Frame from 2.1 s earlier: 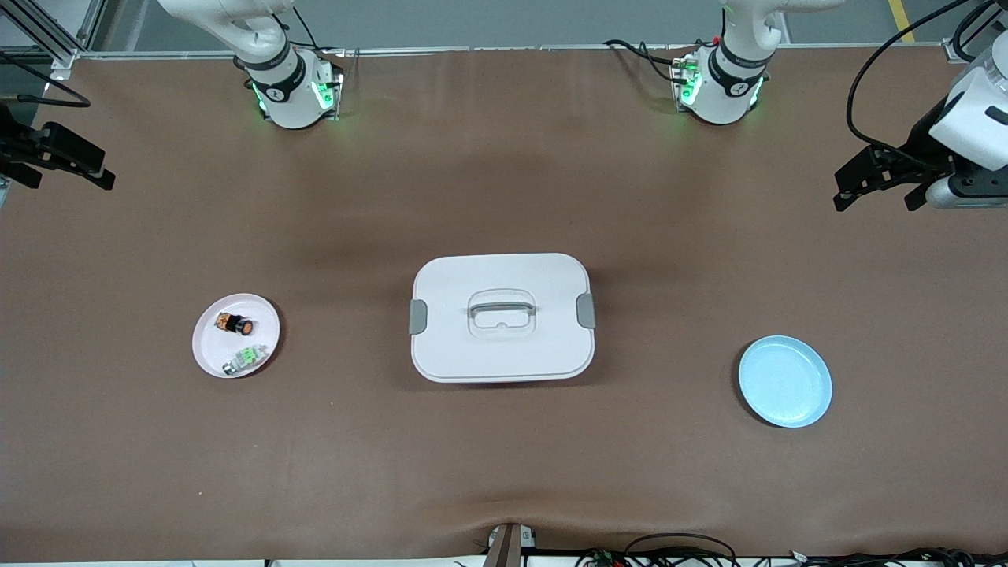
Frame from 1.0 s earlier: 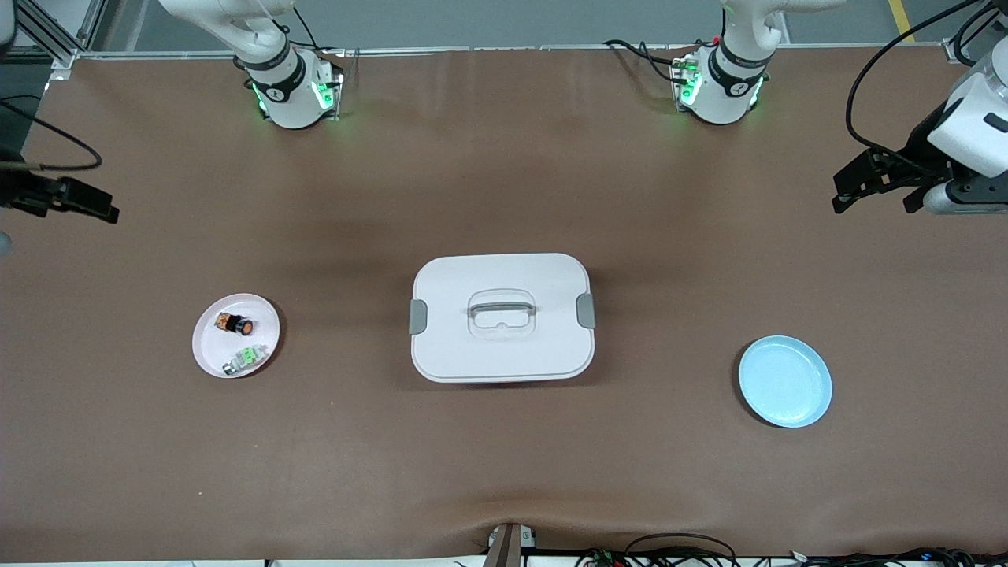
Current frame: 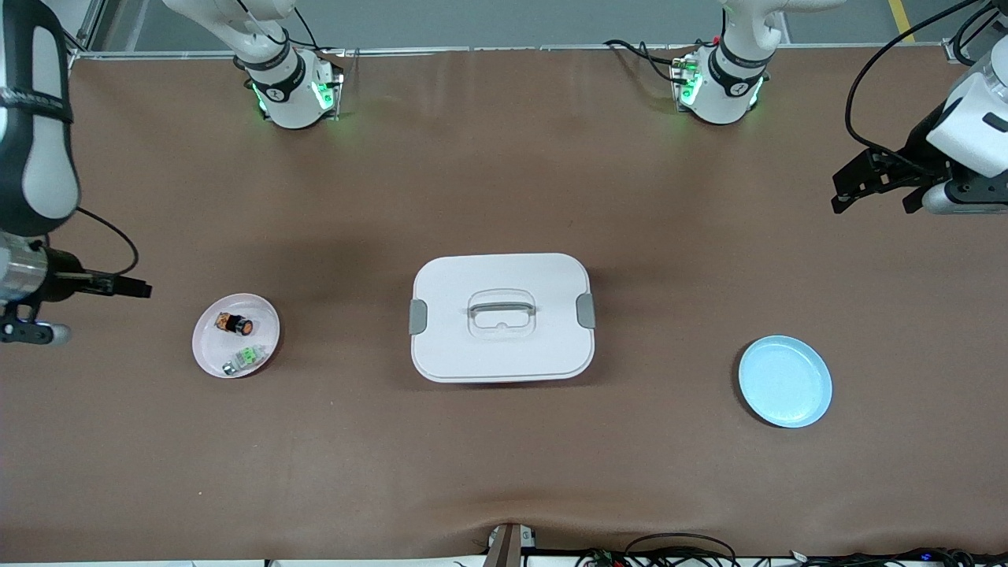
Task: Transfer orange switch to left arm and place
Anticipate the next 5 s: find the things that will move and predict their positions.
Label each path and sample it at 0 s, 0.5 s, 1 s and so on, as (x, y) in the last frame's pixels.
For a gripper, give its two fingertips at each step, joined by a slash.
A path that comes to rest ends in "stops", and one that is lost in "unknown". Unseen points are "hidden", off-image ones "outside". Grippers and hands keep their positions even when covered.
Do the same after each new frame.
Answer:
robot's right gripper: (99, 286)/(148, 292) (161, 295)/(199, 307) (166, 300)/(201, 312) (195, 306)/(230, 320) (204, 309)/(238, 323) (208, 311)/(242, 324) (210, 314)/(244, 327) (212, 316)/(247, 329) (214, 319)/(247, 331) (217, 321)/(243, 330) (207, 319)/(232, 330)

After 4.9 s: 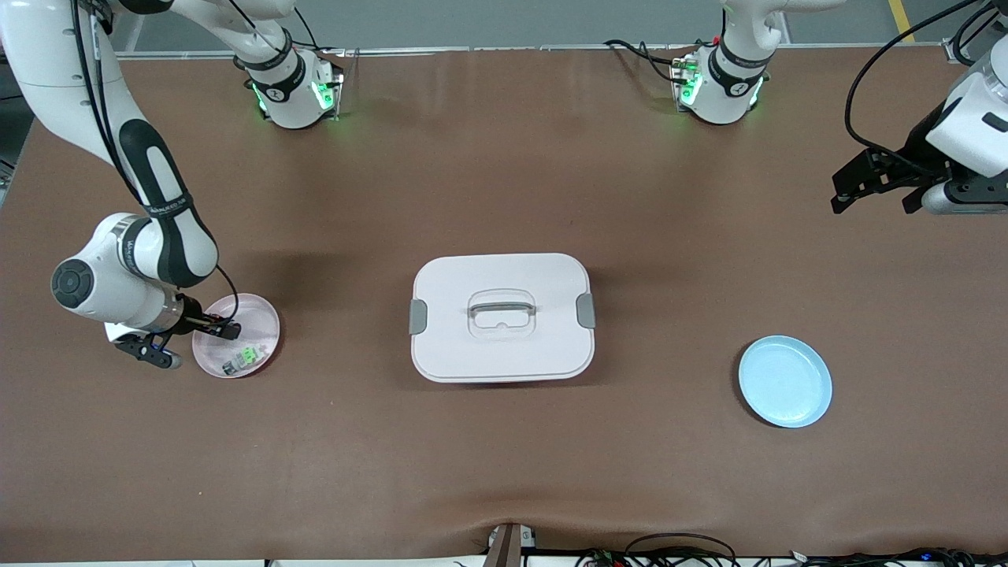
orange and black switch: (225, 326) (230, 304) (234, 282) (279, 259) (353, 234) (441, 243) (479, 246) (522, 256) (549, 247) (573, 234) (582, 233)
robot's left gripper: (836, 209)/(901, 209) (836, 209)/(901, 209) (836, 209)/(901, 209) (836, 209)/(901, 209) (812, 204)/(877, 208) (756, 182)/(813, 195) (692, 179)/(734, 198) (640, 193)/(673, 214) (593, 220)/(623, 235) (564, 223)/(596, 239) (570, 243)/(601, 254)
robot's right gripper: (208, 322)/(233, 332) (209, 304)/(232, 320) (224, 270)/(241, 294) (268, 244)/(280, 275) (353, 218)/(362, 257) (442, 222)/(445, 267) (479, 228)/(481, 273) (527, 240)/(524, 283) (550, 237)/(543, 281) (579, 222)/(573, 265) (587, 217)/(580, 261)

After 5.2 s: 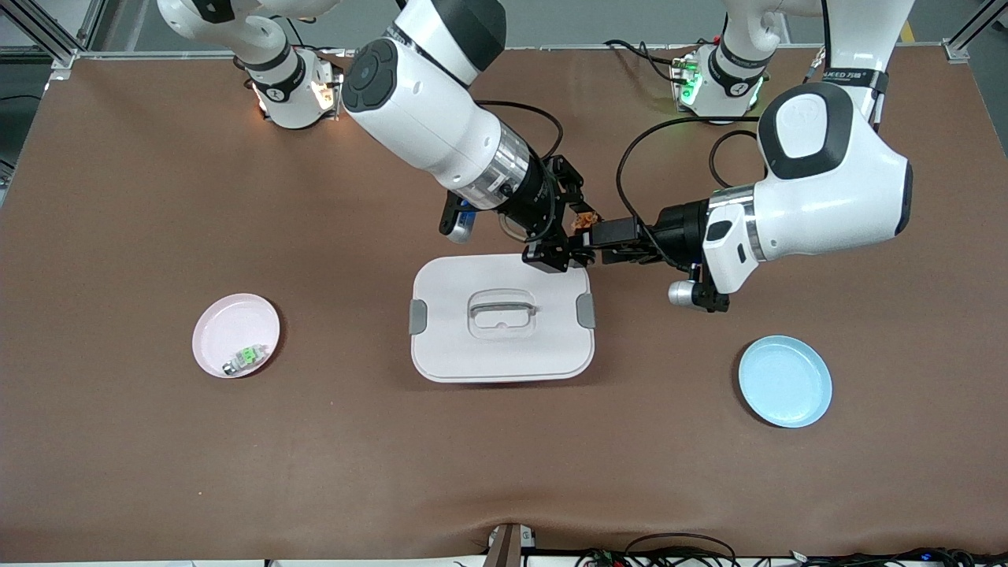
orange and black switch: (584, 233) (587, 243) (589, 250) (589, 250) (596, 252) (638, 250) (685, 248) (731, 255) (774, 274) (810, 292) (804, 314)
robot's left gripper: (571, 245)/(601, 256) (575, 249)/(599, 258) (579, 253)/(591, 258) (579, 253)/(591, 258) (585, 253)/(598, 258) (632, 237)/(648, 241) (676, 240)/(695, 240) (737, 258)/(755, 251) (784, 274)/(797, 261) (808, 301)/(816, 284) (813, 333)/(815, 314)
robot's right gripper: (590, 218)/(582, 263) (594, 227)/(585, 271) (596, 236)/(586, 279) (596, 232)/(585, 282) (594, 229)/(581, 287) (569, 244)/(558, 303) (524, 244)/(525, 307) (434, 251)/(463, 298) (429, 251)/(460, 296) (422, 252)/(455, 293) (411, 254)/(449, 291)

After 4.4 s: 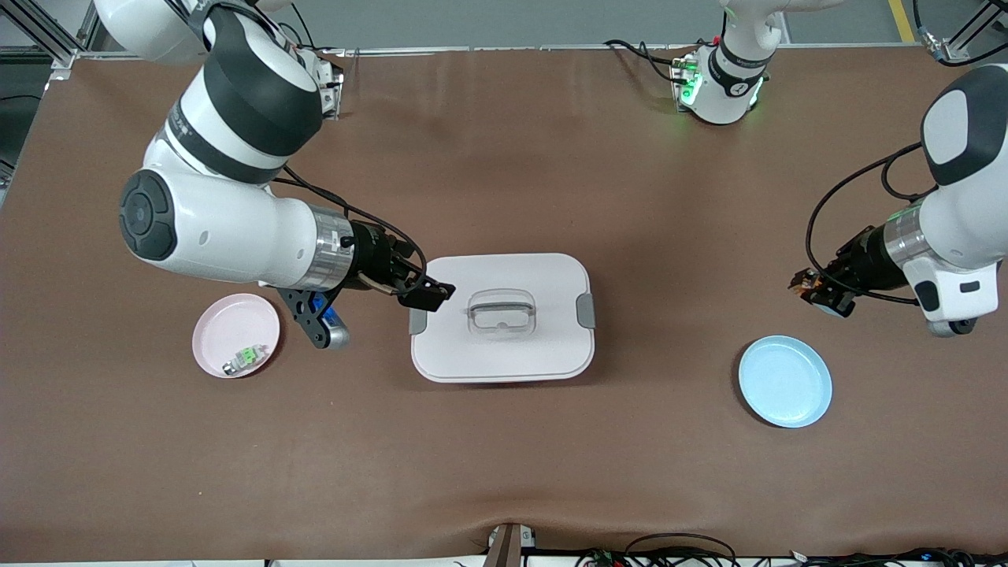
orange and black switch: (811, 290) (804, 312) (799, 333) (804, 346) (801, 356) (800, 354) (794, 359) (789, 367) stops
robot's left gripper: (806, 298)/(815, 281) (814, 329)/(817, 311) (802, 346)/(802, 328) (810, 358)/(809, 340) (804, 367)/(802, 350) (804, 363)/(804, 347) (791, 361)/(792, 345) (790, 378)/(790, 362) (785, 381)/(786, 365) (786, 386)/(788, 363) (780, 397)/(783, 355)
robot's right gripper: (429, 251)/(460, 296) (411, 254)/(449, 291) (411, 254)/(449, 291) (388, 263)/(433, 291) (389, 264)/(433, 292) (462, 186)/(510, 211) (430, 216)/(481, 234) (314, 262)/(376, 256) (196, 303)/(263, 287) (107, 307)/(176, 300) (82, 306)/(151, 304)

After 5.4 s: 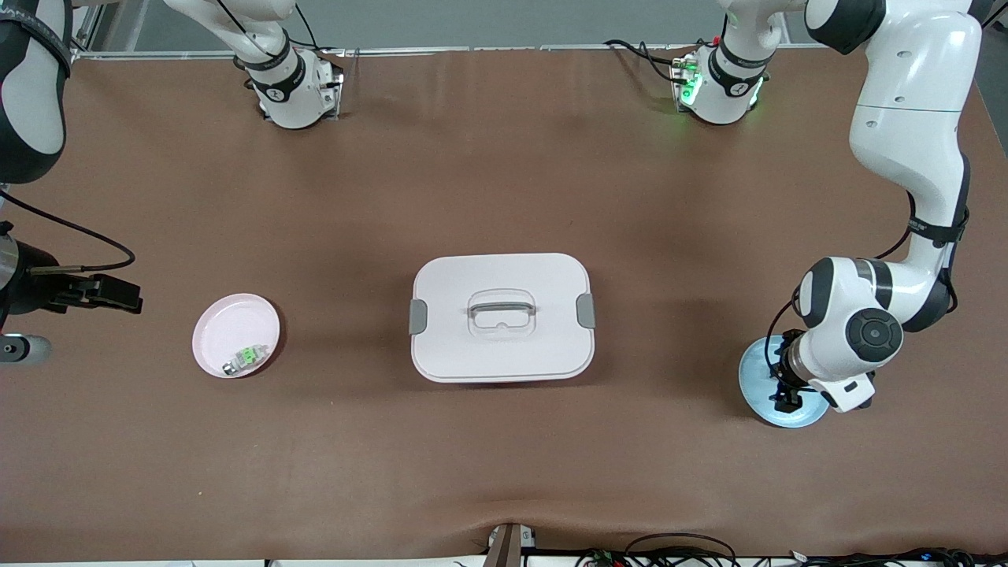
robot's left gripper: (774, 398)/(778, 356) (774, 402)/(781, 361) (761, 395)/(787, 363) (749, 382)/(789, 369) (752, 380)/(796, 375) (763, 372)/(811, 367) (812, 326)/(866, 326) (820, 276)/(876, 276) (793, 237)/(850, 236) (819, 247)/(880, 246) (831, 270)/(893, 269)
robot's right gripper: (69, 305)/(137, 306) (44, 287)/(117, 288) (65, 266)/(135, 283) (80, 254)/(143, 272) (53, 253)/(116, 259) (33, 252)/(102, 251) (53, 233)/(121, 233) (45, 224)/(111, 223) (40, 214)/(104, 213) (37, 211)/(100, 215) (25, 209)/(89, 213)

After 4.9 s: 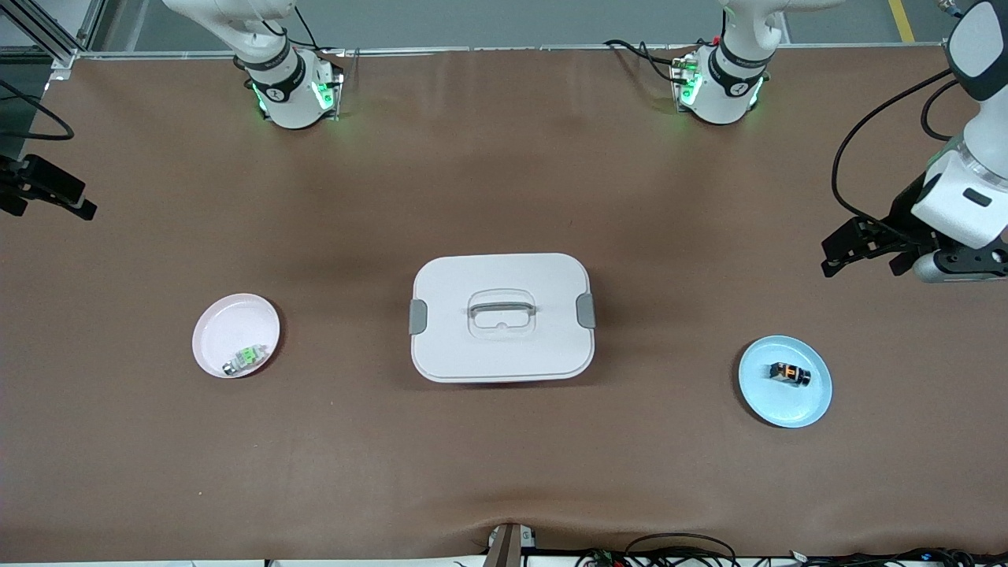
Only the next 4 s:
robot's left gripper: (827, 272)/(890, 270) (850, 241)/(914, 238) (855, 195)/(919, 192) (848, 198)/(911, 196) (839, 204)/(902, 203) (831, 181)/(895, 181) stops

